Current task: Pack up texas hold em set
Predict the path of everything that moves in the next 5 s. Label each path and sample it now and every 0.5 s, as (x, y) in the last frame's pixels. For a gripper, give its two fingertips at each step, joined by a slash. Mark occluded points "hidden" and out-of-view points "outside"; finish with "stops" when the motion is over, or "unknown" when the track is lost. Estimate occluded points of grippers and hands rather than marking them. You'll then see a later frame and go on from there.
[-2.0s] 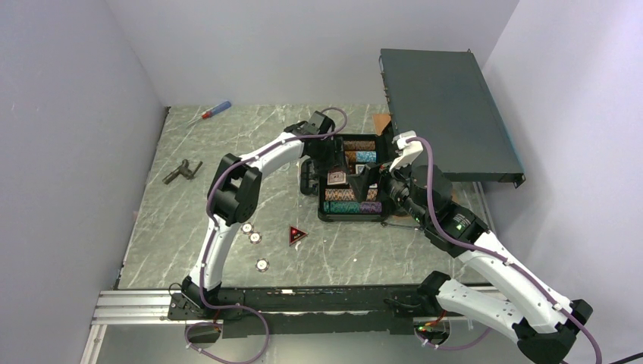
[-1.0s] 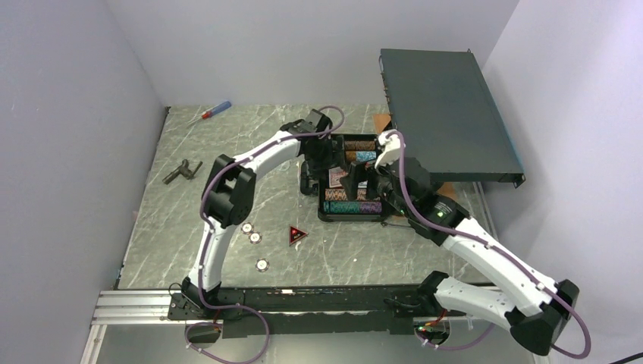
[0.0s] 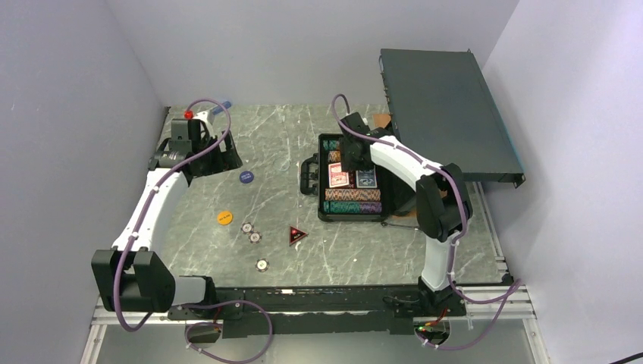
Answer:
robot's right gripper: (347, 171)/(361, 169) (338, 177)/(344, 177) (332, 176)/(338, 174) (337, 176)/(342, 174) (328, 173)/(344, 167) (283, 228)/(300, 204) (286, 246)/(299, 221) (289, 248)/(301, 224) (289, 246)/(300, 224) (289, 242)/(297, 226) (285, 204)/(298, 190)

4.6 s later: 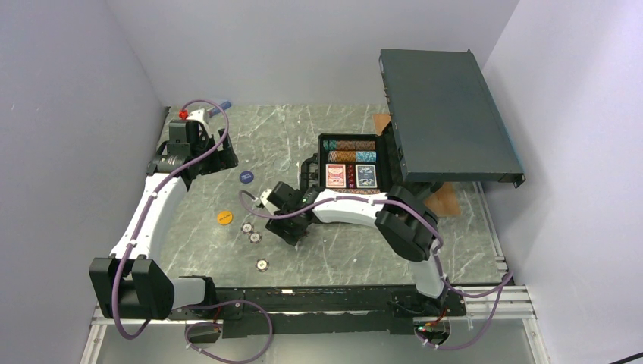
robot's left gripper: (209, 166)/(237, 160) (209, 166)/(237, 160) (210, 166)/(238, 160) (211, 166)/(238, 160) (216, 171)/(243, 164) (220, 218)/(244, 206) (215, 225)/(235, 211) (216, 226)/(233, 213) (216, 226)/(231, 214) stops
robot's right gripper: (288, 241)/(297, 225) (306, 174)/(322, 164) (350, 177)/(366, 169) (357, 175)/(376, 168) (313, 180)/(338, 166) (298, 206)/(322, 189) (303, 208)/(327, 191) (305, 209)/(329, 192) (305, 209)/(329, 192) (307, 206)/(331, 189) (309, 199)/(335, 183)

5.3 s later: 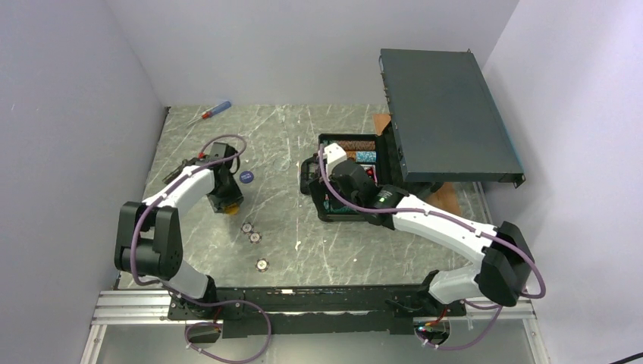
yellow round button: (231, 208) hidden hidden (337, 170) (337, 172) (337, 172) (337, 172) hidden hidden hidden (337, 172)
clear round dealer button: (284, 166) hidden hidden hidden hidden (284, 166) (284, 166) (284, 166) (284, 167) (282, 169) (297, 160)
robot's left gripper: (225, 211)/(237, 206) (291, 167)/(304, 168) (333, 167)/(343, 170) (332, 169)/(343, 174) (320, 167)/(339, 174) (223, 170)/(248, 166) (191, 190)/(215, 179) (197, 188)/(221, 175) stops
robot's right gripper: (314, 198)/(340, 183) (333, 177)/(363, 163) (352, 171)/(383, 159) (357, 175)/(388, 164) (349, 177)/(380, 166) (308, 176)/(335, 160) (273, 145)/(298, 138) (273, 169)/(296, 159) (271, 170)/(292, 159) (273, 168)/(286, 160) (287, 152)/(302, 143)

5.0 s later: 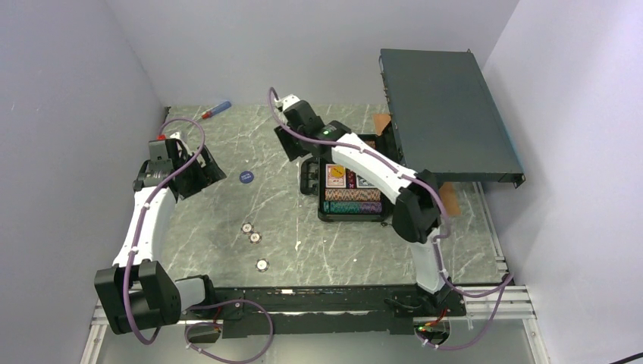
clear round dealer button: (298, 159) (336, 175) (341, 182) (339, 181) (339, 180) hidden (339, 180) stops
robot's left gripper: (201, 188)/(224, 175) (204, 187)/(226, 175) (205, 188)/(227, 175) (205, 188)/(227, 175) (206, 188)/(228, 175) (221, 202)/(242, 192) (233, 175)/(255, 170) (236, 181)/(254, 179) (240, 180)/(254, 179) stops
robot's right gripper: (290, 152)/(305, 144) (335, 179)/(351, 173) (333, 185)/(348, 180) (331, 182)/(346, 178) (328, 181)/(349, 176) (288, 211)/(307, 196) (307, 199)/(328, 181) (323, 198)/(347, 179) stops

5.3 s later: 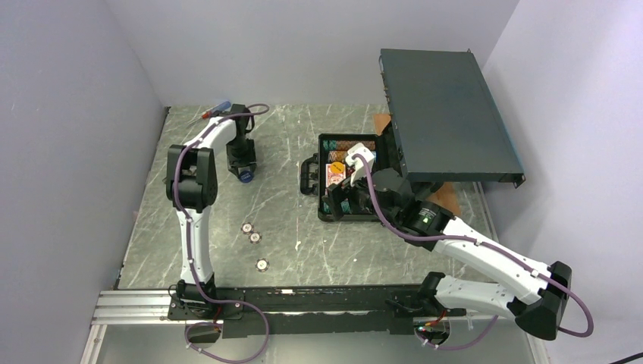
blue round button: (245, 177) (257, 176) (298, 169) (330, 166) (342, 169) (349, 170) hidden hidden (349, 170) stops
robot's left gripper: (241, 177)/(252, 176) (248, 177)/(260, 176) (299, 165)/(311, 164) (326, 164)/(337, 165) (332, 165)/(341, 165) (330, 162)/(341, 164) (238, 134)/(263, 129) (234, 156)/(258, 152) (241, 153)/(265, 149) stops
robot's right gripper: (324, 196)/(348, 177) (324, 196)/(349, 177) (340, 186)/(369, 170) (351, 183)/(381, 170) (355, 184)/(387, 172) (353, 185)/(384, 173) (316, 184)/(344, 170) (339, 176)/(346, 172) (355, 171)/(362, 167) stops

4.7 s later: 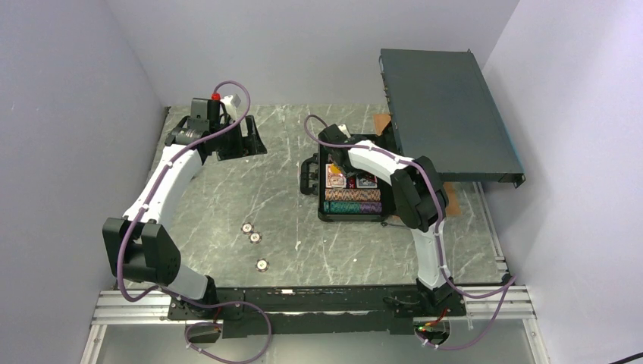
blue round button: (349, 170) (349, 170) hidden (336, 168) hidden hidden hidden hidden hidden hidden hidden
robot's left gripper: (243, 155)/(266, 151) (243, 156)/(267, 151) (244, 156)/(267, 152) (244, 157)/(267, 152) (242, 160)/(266, 155) (236, 221)/(260, 211) (238, 232)/(256, 222) (237, 235)/(253, 227) (240, 232)/(251, 227) (241, 223)/(252, 219) (248, 188)/(258, 187)
robot's right gripper: (356, 173)/(363, 170) (356, 172)/(362, 168) (348, 168)/(355, 165) (346, 166)/(354, 162) (305, 174)/(327, 163) (298, 194)/(321, 181) (301, 195)/(323, 182) (300, 194)/(323, 181) (301, 194)/(323, 181) (300, 194)/(322, 182) (298, 172)/(319, 167)

